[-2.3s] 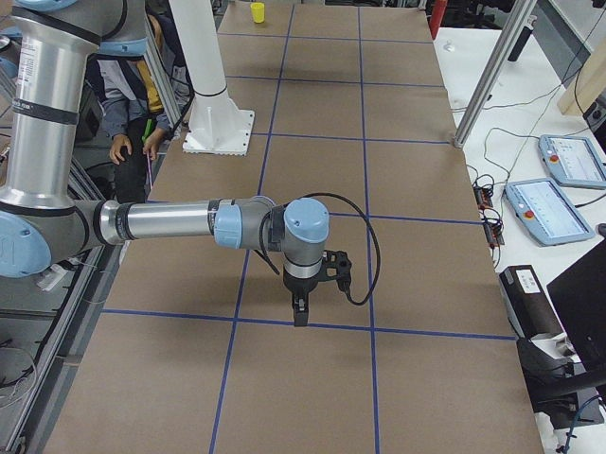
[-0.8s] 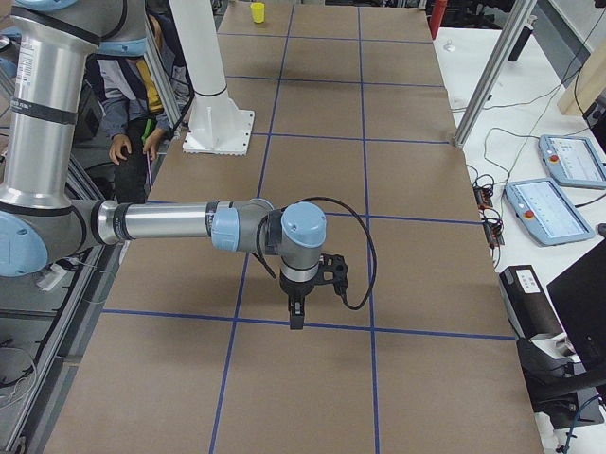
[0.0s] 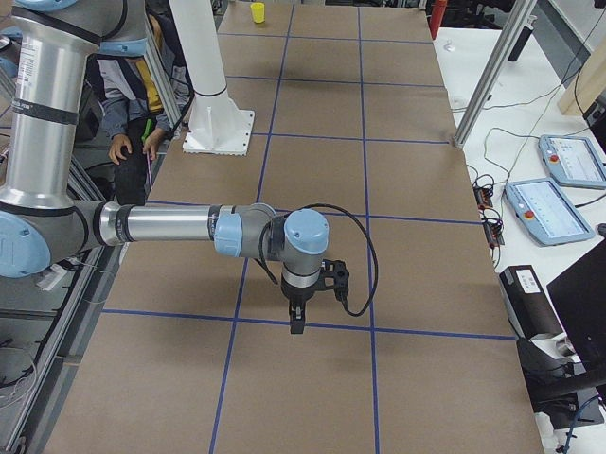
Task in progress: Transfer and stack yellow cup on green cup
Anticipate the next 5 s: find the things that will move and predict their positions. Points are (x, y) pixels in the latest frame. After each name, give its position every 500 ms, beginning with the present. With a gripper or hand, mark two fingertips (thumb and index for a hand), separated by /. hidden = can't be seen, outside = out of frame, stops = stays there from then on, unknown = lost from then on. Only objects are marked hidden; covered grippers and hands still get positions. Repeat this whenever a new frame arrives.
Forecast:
bystander's hand: outside outside outside outside outside outside outside (584, 13)/(587, 22) (580, 16)/(583, 25) (575, 18)/(577, 27) (571, 19)/(573, 29)
robot's left gripper: outside/(331, 5) outside outside outside outside outside outside outside (266, 5)/(279, 3) (260, 22)/(271, 18) (257, 31)/(267, 27)
robot's right gripper: (294, 296)/(295, 329) (298, 295)/(300, 328) (289, 301)/(289, 334) (281, 306)/(281, 339) (280, 307)/(279, 340) (279, 308)/(278, 341) (279, 310)/(278, 343) (279, 310)/(279, 343) (281, 309)/(280, 343) stops

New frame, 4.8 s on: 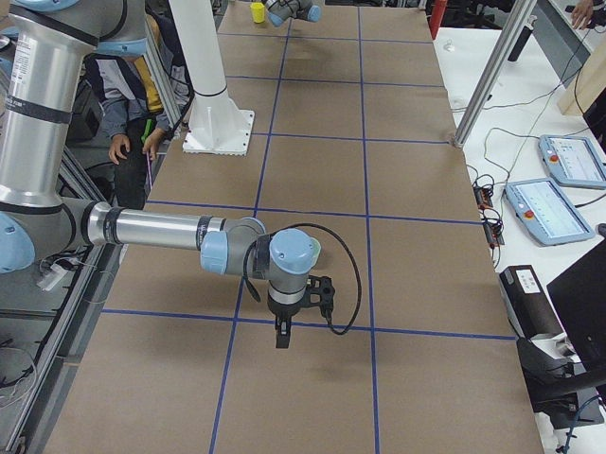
robot's left gripper: (258, 29)/(268, 25) (254, 34)/(264, 29) (251, 35)/(259, 31) (248, 36)/(255, 31) (246, 37)/(252, 33) (244, 37)/(250, 32) (243, 38)/(249, 33) (243, 37)/(247, 33) (242, 36)/(247, 33) (238, 26)/(243, 24) (235, 10)/(242, 9)
robot's right gripper: (282, 309)/(282, 342) (285, 308)/(286, 341) (285, 307)/(286, 341) (286, 307)/(288, 340) (288, 306)/(289, 339) (288, 305)/(290, 338) (288, 305)/(290, 338) (288, 306)/(290, 339) (288, 305)/(290, 338) (289, 304)/(292, 337) (293, 301)/(296, 333)

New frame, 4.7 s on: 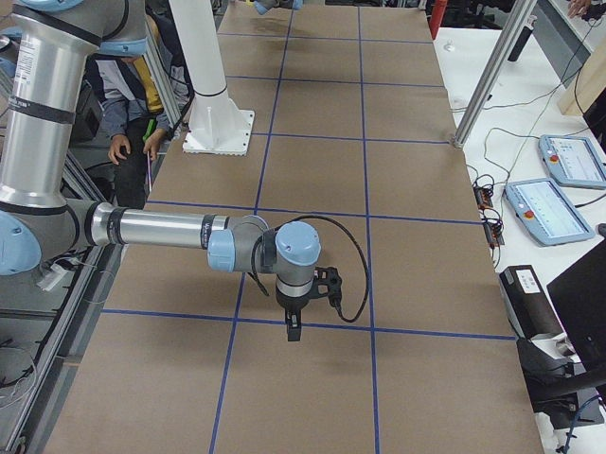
bystander's hand: (569, 9)/(570, 18) (578, 9)/(580, 17) (587, 9)/(590, 16) outside outside outside outside outside outside outside outside
robot's left gripper: (236, 21)/(241, 19) (237, 6)/(244, 4) outside outside outside outside outside outside outside (357, 5)/(344, 9) (346, 26)/(332, 29)
robot's right gripper: (290, 303)/(292, 336) (296, 299)/(300, 331) (304, 295)/(309, 327) (306, 292)/(311, 324) (306, 291)/(312, 322) (308, 288)/(315, 319) (312, 283)/(319, 314) (324, 277)/(333, 307) (329, 272)/(339, 302) (335, 251)/(348, 280) (353, 197)/(364, 225)

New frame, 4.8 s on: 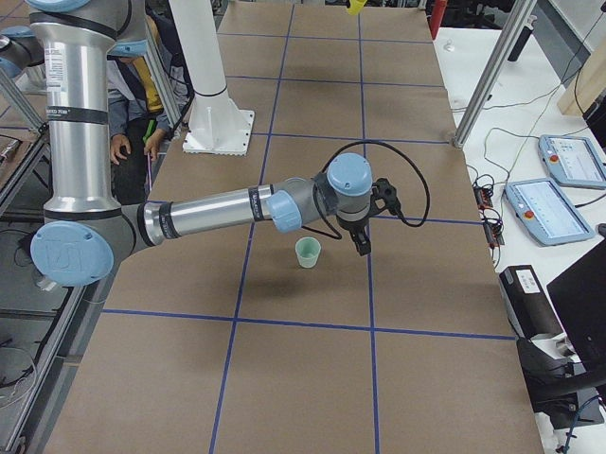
yellow cup: (356, 4) (339, 29) (328, 50) (330, 61) (330, 66) (328, 68) (326, 69) (324, 70) stops
robot's left gripper: (351, 16)/(338, 18) (335, 48)/(320, 50) (327, 66)/(311, 68) (328, 76)/(312, 78) (329, 79)/(314, 81) (329, 79)/(313, 81) (326, 80)/(310, 83) stops
robot's right gripper: (347, 221)/(360, 249) (354, 154)/(363, 180) (343, 99)/(347, 124) (329, 73)/(330, 96) (321, 62)/(321, 84) (323, 60)/(323, 81) (325, 61)/(325, 81) (328, 65)/(327, 84) (324, 65)/(324, 84) (323, 71)/(323, 80) (323, 77)/(323, 78)

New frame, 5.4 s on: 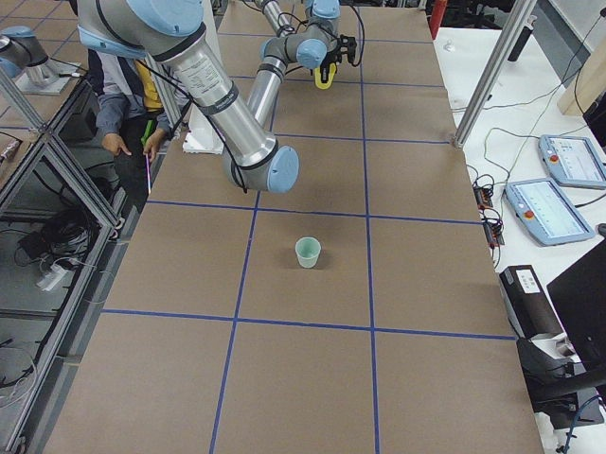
yellow cup: (325, 76) (344, 91) (363, 105) (377, 119) (383, 134) (382, 155) (366, 176) (349, 197) (328, 214) (313, 226) (308, 232)
green-handled reacher stick: (147, 159) (147, 159) (147, 159) (146, 159) (146, 159) hidden hidden (156, 166) stops
hand on the left: (131, 154)/(118, 155) (131, 158)/(121, 162) (131, 162)/(123, 168) (128, 163)/(122, 172) (126, 158)/(120, 167) (131, 150)/(126, 155) (141, 146)/(137, 153) (151, 142)/(148, 152) (155, 140)/(151, 150) stops
hand on the right: (143, 154)/(151, 161) (143, 154)/(151, 161) (143, 153)/(151, 161) (141, 151)/(150, 160) (139, 149)/(149, 160) outside outside (155, 153)/(159, 160) (155, 151)/(159, 158) (155, 149)/(159, 157) outside
robot's left gripper: (328, 80)/(306, 83) (329, 82)/(307, 85) (339, 88)/(320, 92) (357, 79)/(343, 85) (369, 62)/(360, 71) (369, 35)/(360, 45) (364, 4)/(354, 13) outside/(342, 1) outside/(333, 4) outside/(326, 5) outside/(325, 6)
robot's right gripper: (324, 82)/(324, 83) (340, 95)/(340, 95) (364, 113)/(364, 114) (377, 126)/(376, 126) (384, 140)/(384, 141) (383, 162)/(383, 163) (367, 186)/(367, 187) (350, 204)/(350, 205) (330, 223)/(330, 224) (311, 234)/(311, 235) (307, 238)/(307, 239)

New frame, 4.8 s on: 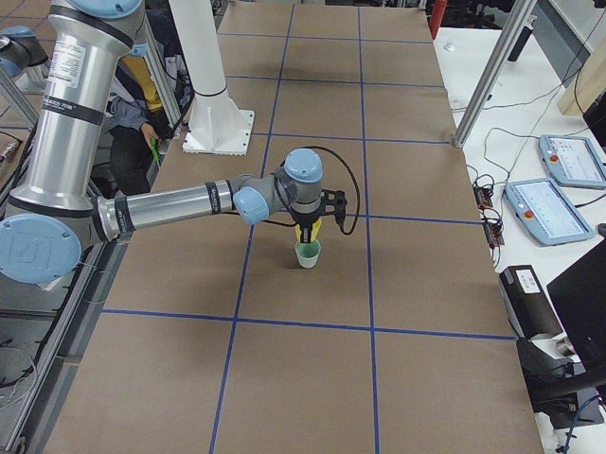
yellow cup: (308, 230) (308, 237) (309, 243) (309, 245) (308, 246) (307, 248) (307, 249) (307, 249) hidden hidden hidden
green-handled reacher stick: (157, 167) (157, 167) (157, 167) (157, 167) (157, 168) (157, 169) (155, 171) (153, 173) (138, 187) (116, 209) (118, 213)
hand on the left: (156, 137)/(152, 148) (156, 137)/(152, 148) (156, 137)/(152, 148) (156, 137)/(152, 148) (156, 137)/(152, 148) (156, 137)/(152, 148) (156, 138)/(151, 148) (155, 139)/(149, 149) (145, 142)/(138, 150) (131, 145)/(122, 150) (132, 154)/(124, 160)
robot's left gripper: outside/(325, 5) outside/(325, 6) outside/(324, 6) outside/(324, 6) outside/(323, 6) outside/(322, 7) outside/(321, 8) (324, 2)/(320, 9) (321, 8)/(318, 15) stops
robot's right gripper: (307, 236)/(307, 237) (308, 243)/(308, 244) (310, 249)/(310, 250) (310, 250)/(310, 251) (310, 248)/(310, 249) (312, 234)/(313, 251) (318, 239)/(322, 265) (319, 267)/(326, 298) (300, 300)/(303, 335) (285, 327)/(286, 362) (286, 326)/(286, 361)

